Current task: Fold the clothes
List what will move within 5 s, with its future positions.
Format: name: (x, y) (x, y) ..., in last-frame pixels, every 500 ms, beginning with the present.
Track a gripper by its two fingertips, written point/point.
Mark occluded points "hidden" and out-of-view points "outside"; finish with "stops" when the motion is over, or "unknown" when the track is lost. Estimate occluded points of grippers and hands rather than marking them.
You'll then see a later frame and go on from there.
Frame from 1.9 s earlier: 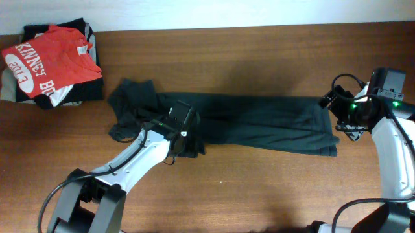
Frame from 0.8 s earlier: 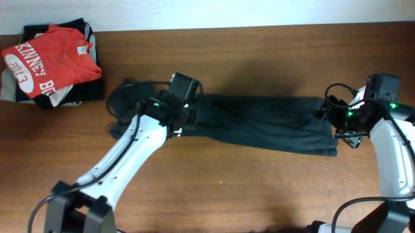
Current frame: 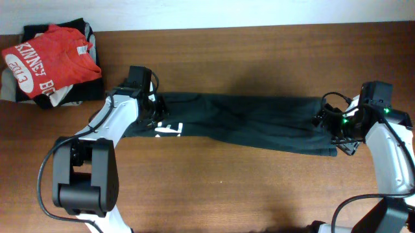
dark green Nike T-shirt: (227, 120) (227, 119) (226, 119) (221, 122) (217, 130) stops
robot's left gripper: (163, 118)/(165, 117) (136, 100)/(157, 91) (139, 121)/(139, 121) (140, 123)/(140, 123) (113, 158)/(113, 158) (140, 135)/(160, 126) (169, 139)/(183, 142) (187, 113)/(191, 113) (179, 113)/(179, 113) (143, 135)/(143, 135) (117, 148)/(117, 148)
robot's right gripper: (310, 121)/(333, 141) (304, 129)/(326, 148) (289, 136)/(291, 137) (290, 140)/(290, 140) (298, 146)/(298, 147) (274, 116)/(291, 126) (272, 117)/(289, 127) (272, 118)/(290, 127) (281, 123)/(285, 125) (284, 138)/(285, 138) (285, 139)/(286, 139)

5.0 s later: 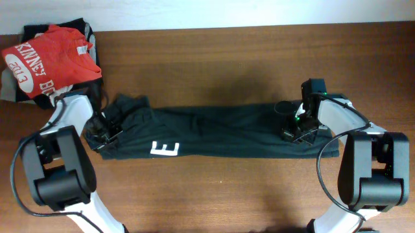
dark green Nike T-shirt: (219, 131) (223, 134) (218, 138) (192, 149) (185, 151) (185, 151) (185, 151) (185, 150) (189, 143) stops
robot's left gripper: (117, 148)/(117, 148) (145, 133)/(145, 133) (135, 149)/(135, 149) (83, 170)/(83, 170) (71, 154)/(71, 154) (73, 153)/(73, 153) (78, 151)/(78, 151) (79, 150)/(79, 150) stops
robot's right gripper: (285, 139)/(286, 139) (286, 140)/(286, 140) (286, 145)/(286, 145) (291, 142)/(305, 148) (283, 150)/(299, 155) (289, 159)/(297, 162) (294, 161)/(307, 167) (299, 149)/(300, 149) (299, 116)/(308, 121) (286, 117)/(311, 124) (279, 128)/(281, 128)

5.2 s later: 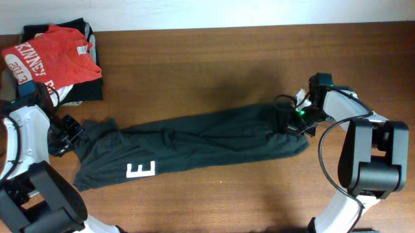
dark green Nike T-shirt: (188, 144) (202, 147) (185, 149) (178, 150) (179, 150) (180, 149) (181, 149) (181, 149) (180, 150) (180, 150) (218, 148)
robot's left gripper: (77, 148)/(78, 147) (82, 146)/(83, 145) (90, 143)/(90, 142) (90, 143)/(91, 142) (90, 143)/(91, 142) (90, 144)/(91, 143) (90, 144)/(91, 143) (90, 144)/(91, 143) (78, 154)/(103, 134) (79, 153)/(106, 133) (86, 150)/(112, 130)
robot's right gripper: (282, 132)/(282, 132) (305, 132)/(306, 132) (242, 133)/(242, 133) (200, 138)/(225, 139) (219, 138)/(238, 141) (219, 130)/(219, 130) (181, 118)/(207, 122) (195, 152)/(195, 152) (220, 124)/(244, 126) (236, 145)/(236, 145) (275, 144)/(275, 144)

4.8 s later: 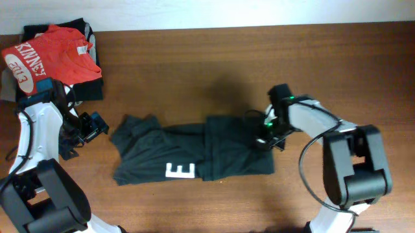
dark green Nike T-shirt: (194, 150) (231, 148) (232, 148) (217, 147) (201, 143) (215, 144) (222, 146) (223, 148) (223, 148) (223, 148) (226, 150)
robot's left gripper: (81, 155)/(107, 134) (117, 141)/(141, 126) (152, 152)/(173, 140) (168, 153)/(169, 153) (149, 114)/(149, 114) (223, 126)/(223, 126) (237, 125)/(237, 125) (231, 132)/(262, 138) (202, 144)/(228, 151) (223, 153)/(246, 167) (246, 187)/(258, 199)
robot's right gripper: (253, 148)/(253, 148) (286, 135)/(302, 143) (288, 123)/(317, 135) (288, 123)/(316, 135) (246, 143)/(272, 149) (244, 141)/(271, 148) (274, 114)/(300, 126) (279, 110)/(304, 122) (246, 113)/(267, 117) (260, 107)/(280, 114) (269, 104)/(290, 112)

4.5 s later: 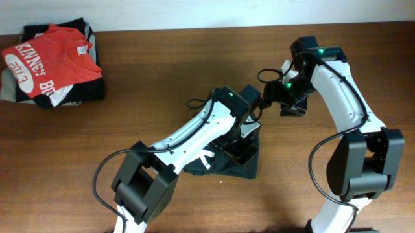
dark green Nike T-shirt: (223, 148) (226, 150) (228, 152) (231, 154) (235, 154) (239, 153) (146, 87) (98, 55) (65, 46) (44, 52) (44, 51)
robot's left gripper: (223, 153)/(246, 167) (246, 187)/(258, 199) (204, 130)/(224, 137) (196, 144)/(216, 148) (194, 147)/(219, 151) (215, 157)/(216, 157) (128, 83)/(130, 83) (69, 44)/(71, 44) (32, 59)/(37, 58) (4, 73)/(36, 60) (45, 67)/(70, 55)
robot's right gripper: (260, 107)/(280, 114) (269, 104)/(290, 112) (275, 124)/(275, 124) (272, 143)/(272, 143) (266, 109)/(298, 113) (266, 109)/(297, 113) (267, 114)/(299, 118) stops

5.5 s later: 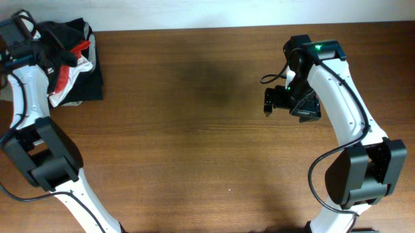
robot's left gripper: (50, 41)/(53, 39) (47, 46)/(67, 33) (48, 30)/(72, 17) (67, 40)/(78, 34) (71, 30)/(93, 20) (63, 20)/(86, 7) (51, 45)/(81, 26) (64, 116)/(102, 103) (77, 173)/(119, 165) (87, 193)/(127, 183) (88, 195)/(128, 185)
robot's right gripper: (268, 115)/(300, 121) (268, 121)/(300, 126) (261, 135)/(292, 139) (260, 133)/(291, 137) (260, 134)/(291, 137) (259, 130)/(290, 134) (274, 120)/(310, 125) (298, 160)/(335, 163) (305, 159)/(343, 164) (306, 162)/(344, 167) (307, 143)/(339, 149)

